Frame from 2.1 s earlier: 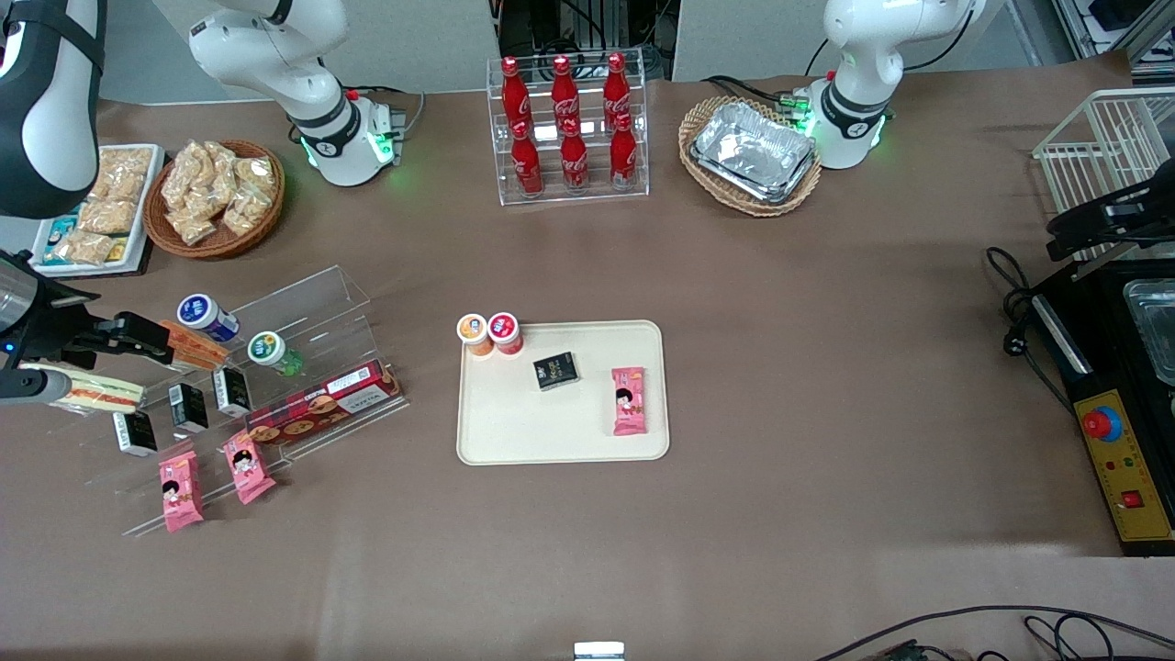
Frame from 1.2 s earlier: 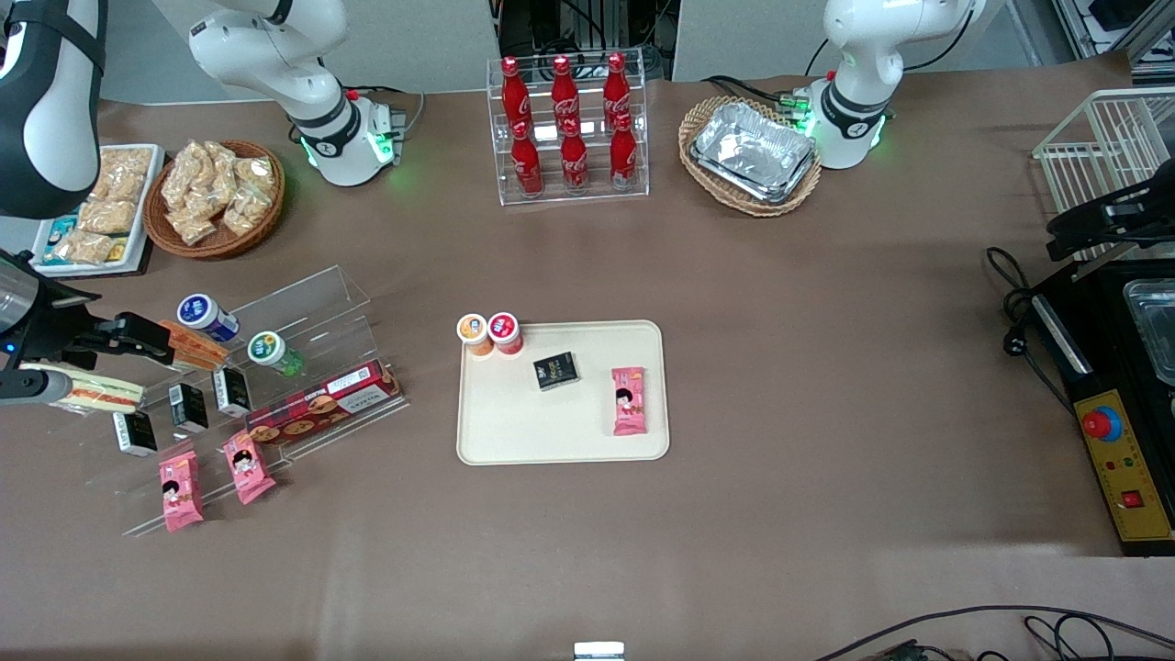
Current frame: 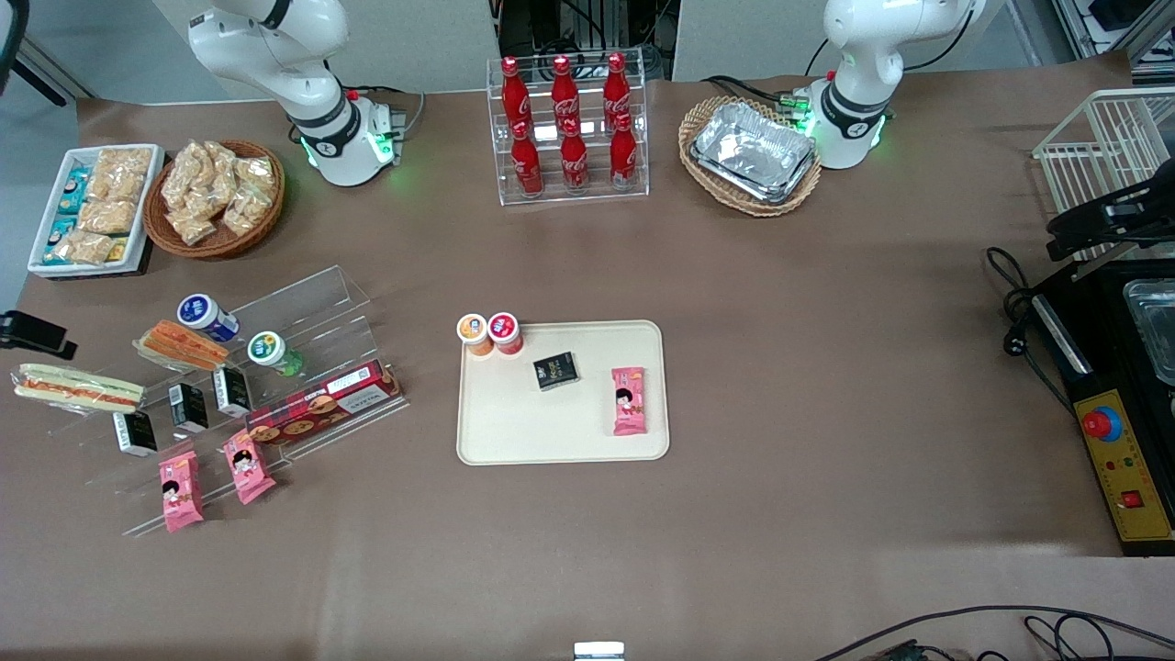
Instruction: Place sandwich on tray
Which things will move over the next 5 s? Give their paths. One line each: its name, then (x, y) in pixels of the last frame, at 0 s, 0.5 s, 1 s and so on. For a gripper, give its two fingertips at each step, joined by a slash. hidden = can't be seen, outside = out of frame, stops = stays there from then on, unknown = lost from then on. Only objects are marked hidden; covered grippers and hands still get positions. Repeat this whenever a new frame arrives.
gripper: (8, 351)/(76, 354) outside/(43, 353) outside/(16, 349) outside/(16, 382) (16, 343)/(29, 393) (34, 354)/(40, 405) (47, 358)/(48, 410) (52, 360)/(50, 408) (60, 373)/(57, 409) (48, 385)/(45, 409) (22, 391)/(23, 419)

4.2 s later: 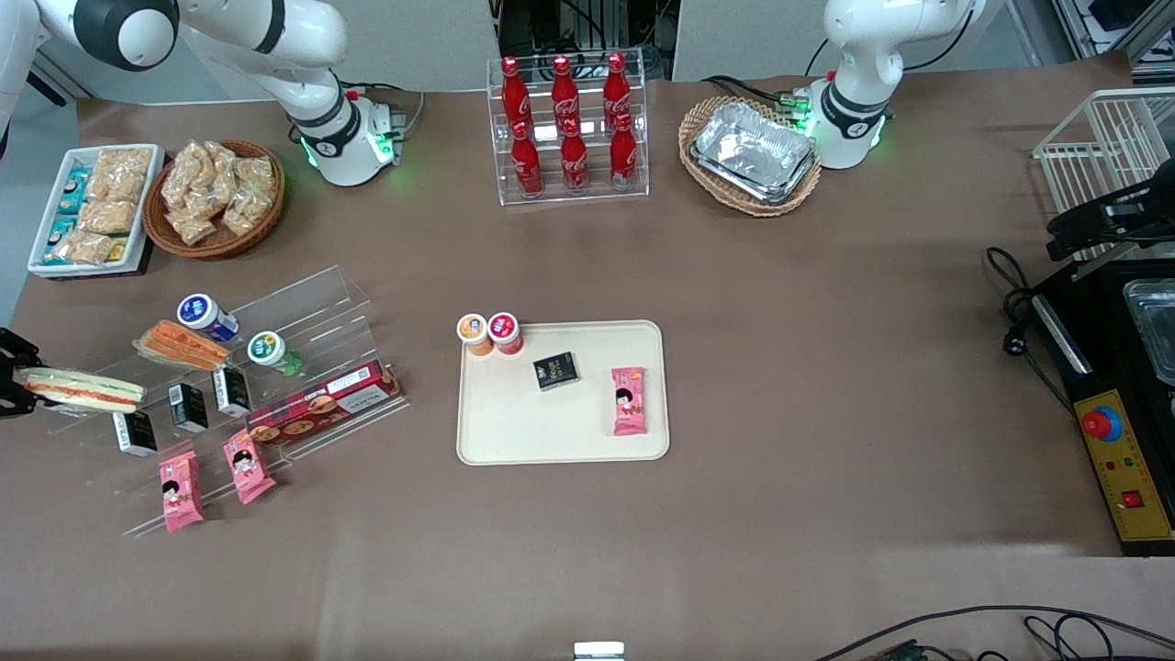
wrapped triangular sandwich: (81, 387) (84, 394) (88, 400) (92, 406) (166, 407) (272, 408) (391, 416) (438, 431) (474, 428) (501, 427) (515, 434)
gripper: (60, 379)/(58, 404) (25, 391)/(22, 417) (27, 395)/(32, 424) (58, 398)/(70, 422) (125, 407)/(146, 423) (243, 412)/(269, 415) (366, 422)/(392, 414) (428, 426)/(449, 410) (482, 433)/(493, 413) (498, 439)/(501, 418) (520, 445)/(520, 425)

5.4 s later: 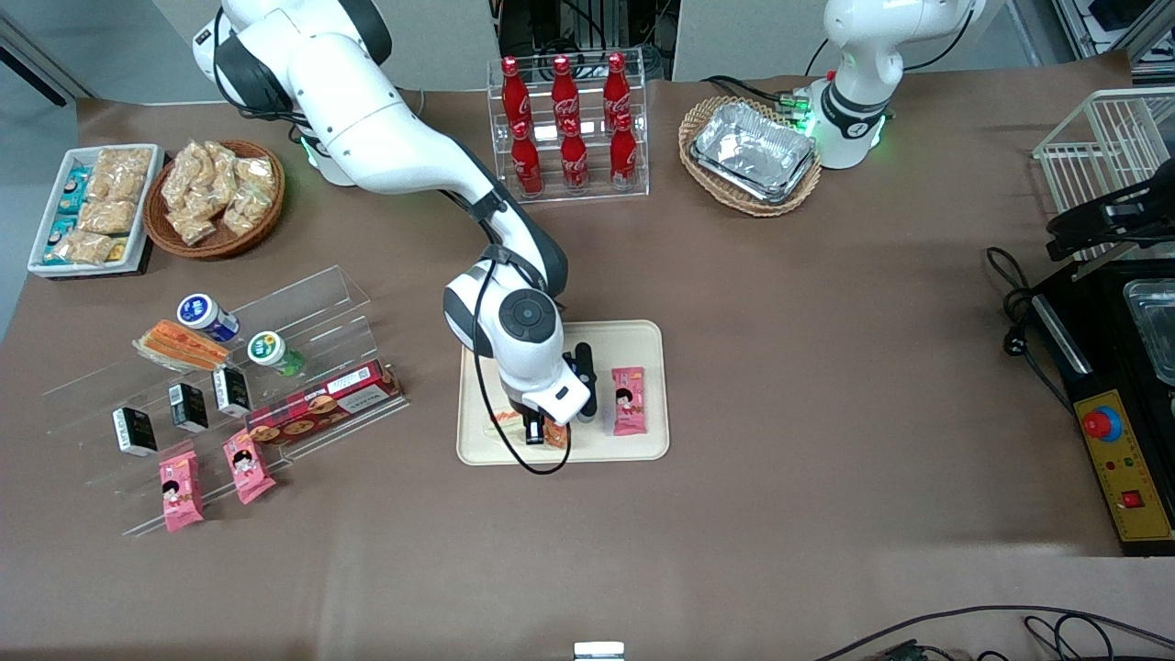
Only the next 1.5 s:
gripper: (536, 437)/(535, 414) (539, 446)/(547, 397) (456, 477)/(493, 430) (336, 444)/(395, 408)

